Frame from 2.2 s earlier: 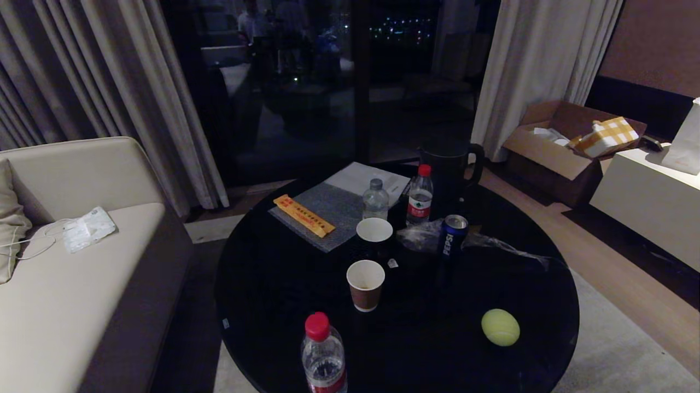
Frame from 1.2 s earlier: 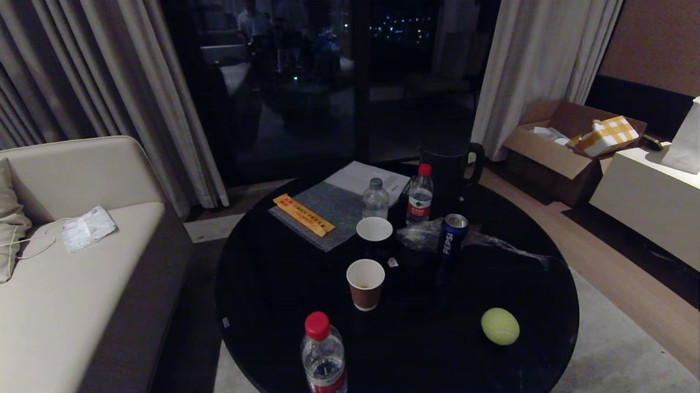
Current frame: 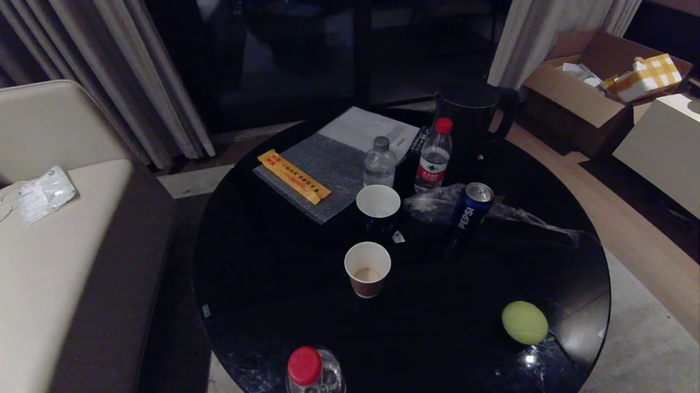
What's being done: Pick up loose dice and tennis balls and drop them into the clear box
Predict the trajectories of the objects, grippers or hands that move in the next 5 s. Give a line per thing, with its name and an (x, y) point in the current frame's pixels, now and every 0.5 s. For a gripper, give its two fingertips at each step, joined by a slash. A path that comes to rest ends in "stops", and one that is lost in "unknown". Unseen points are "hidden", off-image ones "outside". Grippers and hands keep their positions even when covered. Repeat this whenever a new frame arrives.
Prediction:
yellow-green tennis ball: (525, 323) (526, 323) (526, 323) (526, 323) (526, 323) (526, 323) (526, 323) (526, 323) (545, 329) (570, 335) (584, 340)
robot's right gripper: outside outside (667, 356)/(669, 356) (583, 333)/(587, 332) (537, 316)/(568, 310) (506, 313)/(544, 300) (499, 318)/(539, 300) (498, 318)/(540, 300) (505, 315)/(529, 303) (528, 323)/(553, 311) (578, 336)/(610, 326)

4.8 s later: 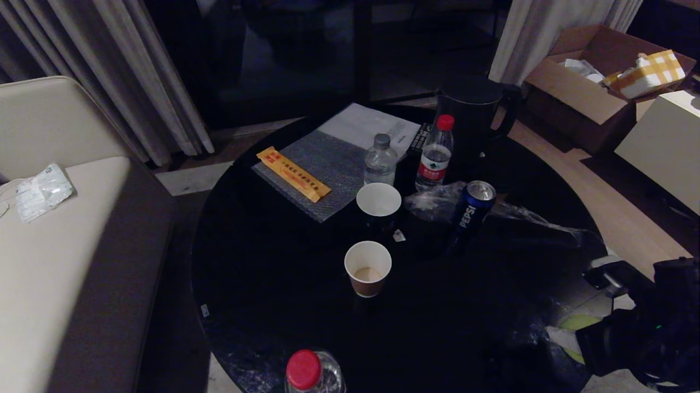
robot's right gripper: (551, 326)/(580, 315) (629, 356)/(669, 350) outside outside stops

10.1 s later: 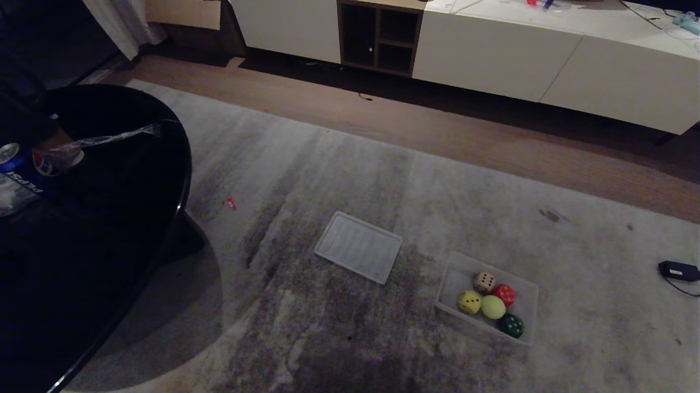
yellow-green tennis ball: hidden hidden hidden hidden hidden hidden hidden hidden hidden (674, 309) (598, 256)
robot's right gripper: outside outside outside outside outside outside outside outside outside (659, 303)/(698, 312) (570, 238)/(601, 245)

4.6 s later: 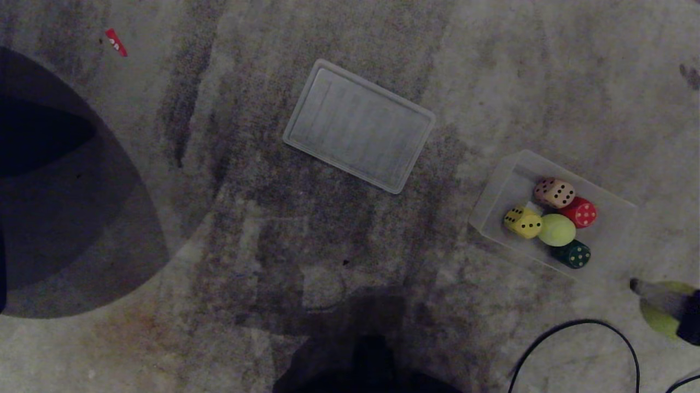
yellow-green tennis ball: (674, 309) (579, 242) (557, 221) (540, 203) (527, 190) (527, 190) (527, 190) (527, 190) (526, 191) (514, 199) (501, 212)
robot's right gripper: (638, 283)/(675, 291) (560, 228)/(589, 234) (539, 207)/(573, 213) (548, 201)/(592, 210) (614, 254)/(654, 261) outside outside stops

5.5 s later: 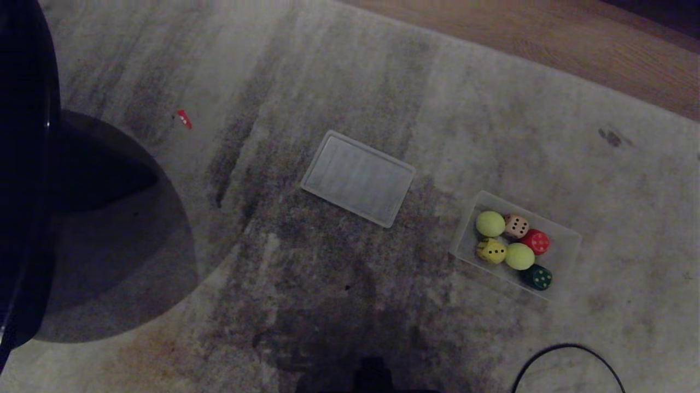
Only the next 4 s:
yellow-green tennis ball: (490, 224) (482, 237) (475, 250) (469, 264) (465, 278) (461, 293) (459, 308) (458, 324) (457, 332)

